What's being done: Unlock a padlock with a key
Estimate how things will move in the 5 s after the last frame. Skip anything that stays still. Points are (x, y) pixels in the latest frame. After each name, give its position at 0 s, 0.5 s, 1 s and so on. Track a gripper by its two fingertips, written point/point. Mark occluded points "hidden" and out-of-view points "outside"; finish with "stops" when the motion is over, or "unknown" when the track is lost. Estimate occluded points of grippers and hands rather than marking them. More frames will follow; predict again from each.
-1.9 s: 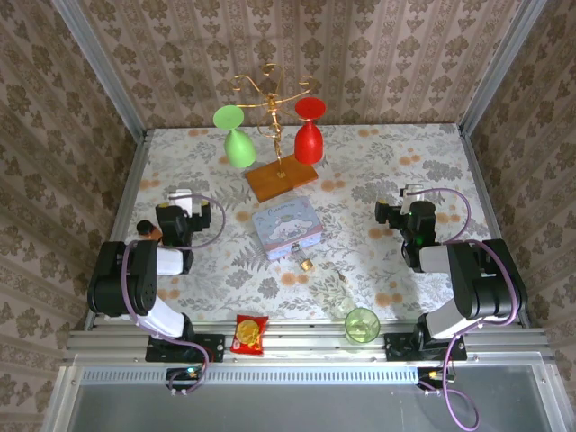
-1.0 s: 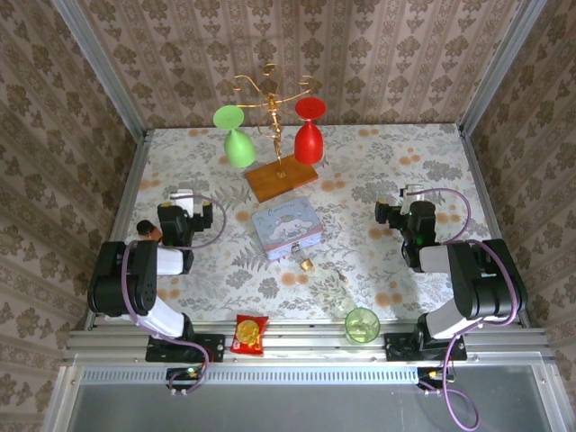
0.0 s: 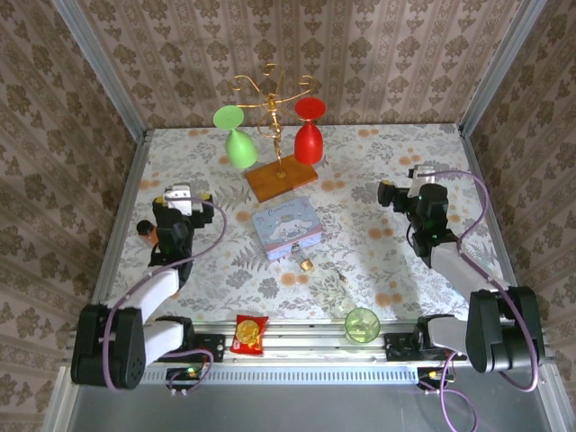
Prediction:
robot's left gripper: (168, 194)/(203, 191) (217, 205)/(245, 207) (270, 238)/(295, 245) (289, 243)/(314, 250) (291, 242)/(315, 248) (290, 241)/(314, 247) (290, 243)/(315, 249) (290, 244)/(315, 249) (292, 244)/(308, 239) (309, 253)/(312, 236) (308, 241)/(303, 222)
robot's right gripper: (388, 180)/(421, 181) (355, 212)/(383, 213) (339, 252)/(360, 250) (336, 270)/(350, 267) (337, 273)/(346, 271) (337, 276)/(346, 273) (340, 278)/(348, 276) (342, 276)/(343, 276) (329, 265)/(330, 265) (315, 245)/(315, 245) (302, 235)/(302, 235)

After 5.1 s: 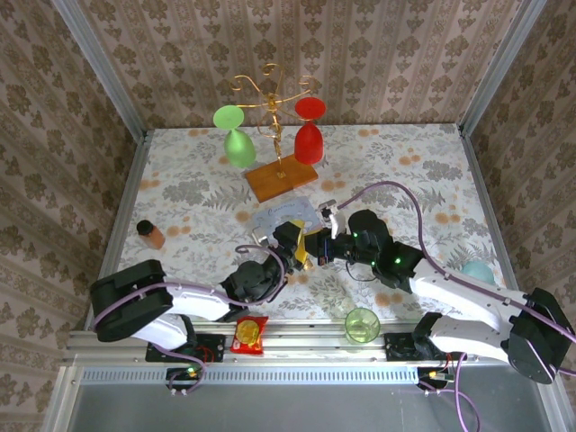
robot's left gripper: (308, 239)/(302, 222) (301, 230)/(296, 220) (299, 229)/(296, 224) (296, 227)/(296, 226) (299, 220)/(299, 220) (318, 218)/(318, 218) (317, 215)/(318, 215) (318, 215)/(318, 215) (297, 217)/(310, 218) (292, 244)/(312, 242) (295, 258)/(316, 252)
robot's right gripper: (300, 235)/(301, 235) (299, 237)/(300, 237) (301, 241)/(301, 241) (302, 241)/(302, 241) (313, 236)/(324, 228) (312, 240)/(317, 231) (313, 232)/(314, 229) (313, 230)/(313, 229) (315, 234)/(315, 234) (328, 243)/(328, 243) (336, 245)/(336, 245)

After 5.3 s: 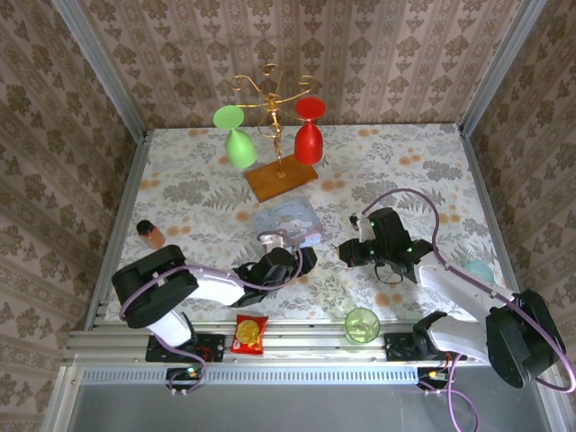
robot's left gripper: (296, 256)/(314, 250) (302, 254)/(313, 248) (306, 258)/(314, 253) (311, 257)/(316, 254) (312, 255)/(313, 254) (308, 254)/(308, 254) (308, 250)/(308, 250) stops
robot's right gripper: (338, 248)/(339, 248) (340, 250)/(340, 250) (342, 251)/(342, 251) (342, 252)/(342, 252) (339, 256)/(339, 256) (329, 267)/(329, 267) (322, 266)/(322, 266) (320, 260)/(320, 260) stops

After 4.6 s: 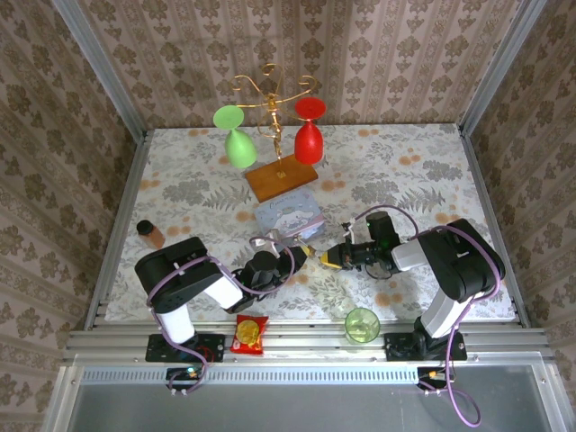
brass padlock: (310, 249) (311, 247) (311, 242) (311, 240) (311, 239) (311, 238) (311, 238) (312, 237) (313, 235) (314, 237) (312, 242)
small silver key: (319, 257) (320, 254) (318, 251) (319, 249) (320, 246) (321, 245) (321, 244) (320, 242) (320, 239) (320, 240) (320, 248)
robot's left gripper: (308, 248)/(308, 248) (310, 246)/(310, 246) (309, 242)/(309, 242) (310, 240)/(310, 240) (310, 240)/(310, 240) (311, 240)/(311, 240) (310, 240)/(310, 240) (312, 237)/(312, 237) (314, 236)/(314, 236) (316, 246)/(322, 240) (310, 246)/(318, 239)
robot's right gripper: (321, 258)/(321, 258) (321, 256)/(321, 256) (320, 253)/(320, 253) (320, 251)/(320, 251) (322, 249)/(322, 249) (323, 245)/(324, 245) (323, 244)/(323, 244) (324, 244)/(324, 244) (321, 239)/(321, 240) (321, 237)/(321, 237) (322, 250)/(322, 250)

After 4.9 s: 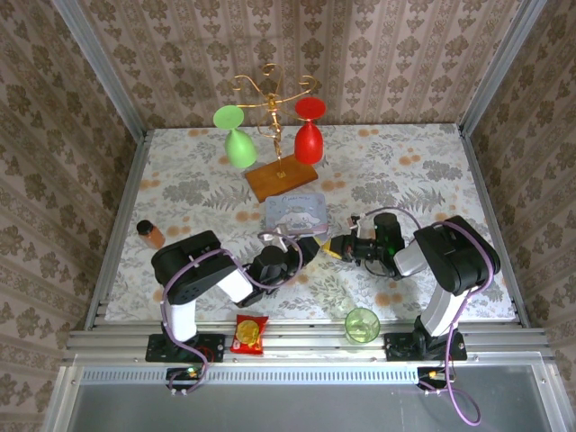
brass padlock: (312, 240) (309, 249) (309, 249) (310, 249) (310, 249) (309, 249) (309, 250) (309, 251) (310, 253) stops
small silver key: (320, 246) (316, 257) (316, 256) (317, 256) hidden hidden hidden hidden hidden hidden hidden
robot's left gripper: (313, 246)/(320, 239) (310, 244)/(313, 242) (311, 244)/(312, 242) (311, 244)/(312, 242) (311, 243)/(312, 242) (311, 243)/(312, 242) (312, 243)/(313, 241) (308, 247)/(311, 244) (301, 250)/(303, 248) stops
robot's right gripper: (323, 245)/(323, 245) (318, 258)/(318, 258) (317, 259)/(317, 259) (320, 251)/(328, 251) (311, 262)/(320, 258) (312, 262)/(320, 258) (312, 257)/(315, 255) (313, 261)/(314, 260) (313, 260)/(314, 259) (314, 260)/(320, 260) (322, 249)/(332, 248)

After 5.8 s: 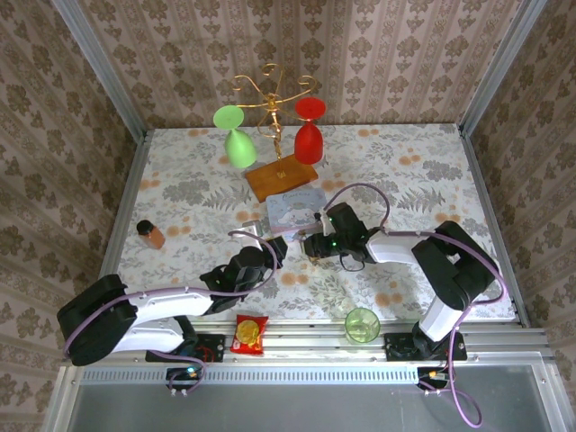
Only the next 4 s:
brass padlock: (311, 257) (311, 256) (311, 255) (309, 252) (309, 248) (313, 240) (318, 229) hidden hidden
small silver key: (316, 264) (314, 263) (313, 263) (308, 260) (306, 254) (310, 248) hidden hidden hidden
robot's left gripper: (276, 237)/(284, 235) (277, 237)/(286, 236) (293, 205)/(302, 207) (300, 210)/(304, 211) (299, 210)/(302, 211) (299, 210)/(302, 211) (297, 210)/(300, 211) (295, 211)/(298, 212) (281, 210)/(290, 213)
robot's right gripper: (305, 244)/(313, 242) (303, 242)/(305, 242) (307, 241)/(307, 241) (308, 236)/(308, 236) (311, 232)/(311, 232) (318, 224)/(318, 224) (323, 218)/(323, 218) (333, 219)/(333, 220) (380, 215)/(380, 215)

